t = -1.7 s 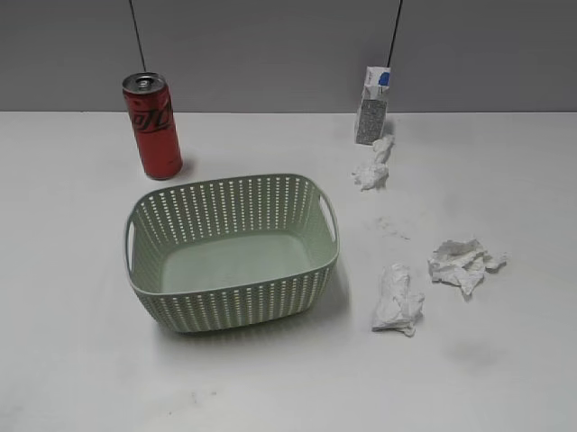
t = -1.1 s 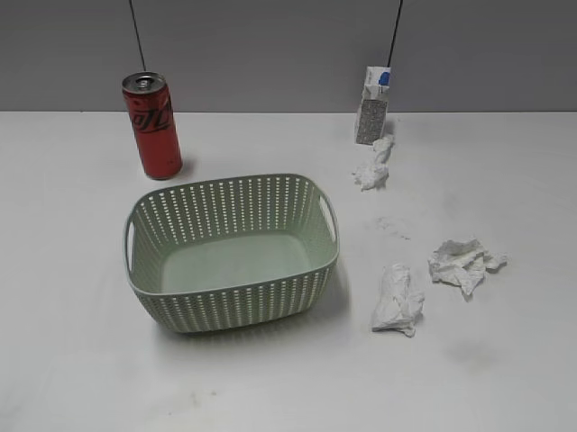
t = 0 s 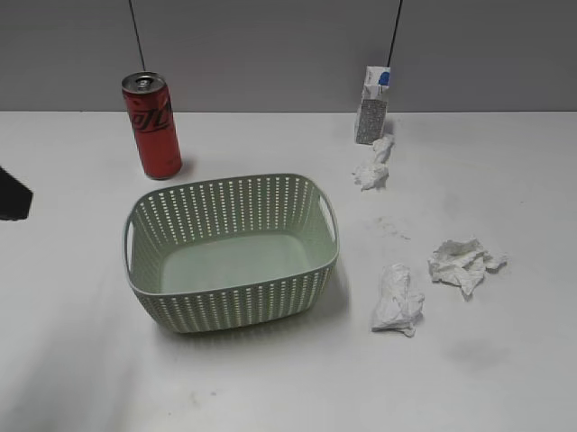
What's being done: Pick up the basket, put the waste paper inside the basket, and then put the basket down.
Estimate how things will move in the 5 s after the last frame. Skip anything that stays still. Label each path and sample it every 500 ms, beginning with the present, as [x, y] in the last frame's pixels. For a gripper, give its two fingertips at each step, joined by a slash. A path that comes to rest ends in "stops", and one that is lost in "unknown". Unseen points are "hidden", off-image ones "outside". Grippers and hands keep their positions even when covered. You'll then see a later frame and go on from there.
green perforated plastic basket: [232, 253] [232, 253] [232, 253] [234, 257] [232, 248] [224, 225] [223, 222] [223, 220] [223, 220] [224, 217] [225, 213]
crumpled white paper wad: [464, 266] [464, 266] [464, 266] [464, 266] [464, 266] [464, 266] [464, 266] [464, 263] [461, 250] [392, 153] [263, 161]
robot's left gripper: outside/[19, 210] [58, 225]/[110, 225] [114, 255]/[163, 253] [135, 262]/[157, 261] [146, 257]/[146, 257] [130, 217]/[131, 217] [132, 216]/[132, 215] [132, 215]/[132, 215] [132, 215]/[132, 215] [135, 211]/[135, 211] [136, 209]/[137, 209]
robot's right gripper: outside outside outside outside outside outside [503, 225]/[548, 222] [447, 266]/[483, 253] [458, 261]/[462, 260] [378, 132]/[381, 130] [251, 176]/[288, 146]

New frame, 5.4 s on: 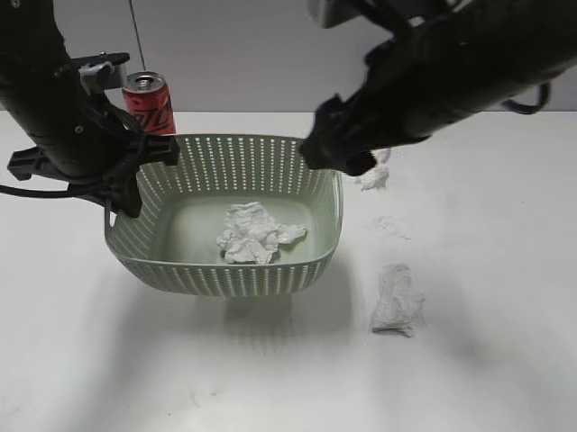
green perforated plastic basket: [224, 214] [207, 230] [199, 237] [199, 238] [200, 235] [200, 233] [201, 232] [201, 233] [202, 234] [203, 236] [210, 233]
crumpled white paper wad: [257, 234] [239, 252] [232, 260] [232, 260] [234, 259] [237, 258] [240, 258] [241, 259] [242, 260] [243, 261] [251, 257]
oblong folded white paper: [398, 301] [398, 301] [391, 273] [380, 222] [326, 232] [271, 243] [225, 253] [226, 254] [226, 255] [228, 256] [233, 253]
twisted white paper: [374, 164] [374, 164] [374, 164] [374, 164] [374, 164] [374, 164] [373, 161] [366, 140] [359, 120] [348, 112] [299, 201]
robot's left gripper: [134, 209]/[134, 209] [110, 212]/[111, 212] [111, 222]/[112, 222] [111, 222]/[112, 222] [111, 222]/[111, 222] [110, 221]/[111, 221] [114, 217]/[115, 217] [110, 222]/[111, 222] [111, 222]/[111, 222] [115, 222]/[116, 222] [121, 223]/[121, 223]
robot's right gripper: [311, 157]/[357, 129] [385, 296]/[427, 272] [388, 325]/[416, 307] [377, 247]/[377, 247] [201, 169]/[210, 160] [259, 118]/[307, 89] [356, 136]/[391, 119] [345, 171]/[379, 161] [371, 178]/[373, 178] [320, 113]/[322, 112] [219, 194]/[238, 178]

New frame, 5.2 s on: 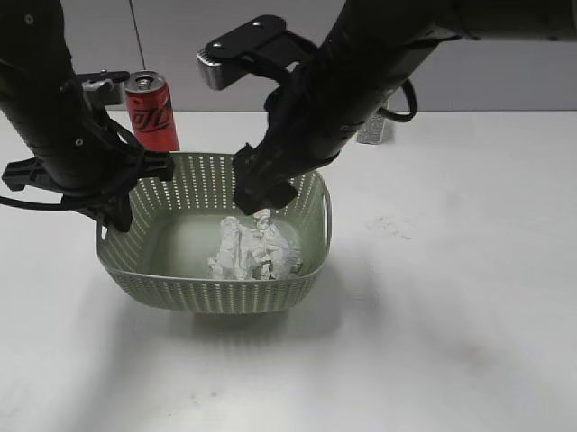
green perforated plastic basket: [214, 232] [245, 231] [276, 230] [307, 230] stops
crumpled white paper wad: [254, 256] [278, 253] [302, 250] [326, 248] stops
oblong folded white paper: [235, 252] [260, 250] [285, 248] [310, 247] stops
twisted white paper: [276, 243] [297, 241] [319, 239] [340, 238] stops
robot's left gripper: [124, 224]/[125, 224] [159, 205]/[160, 205] [225, 216]/[226, 215] [198, 215]/[251, 216] [144, 153]/[202, 157] outside/[40, 50] outside stops
robot's right gripper: [242, 202]/[282, 165] [494, 74]/[544, 55] outside outside stops

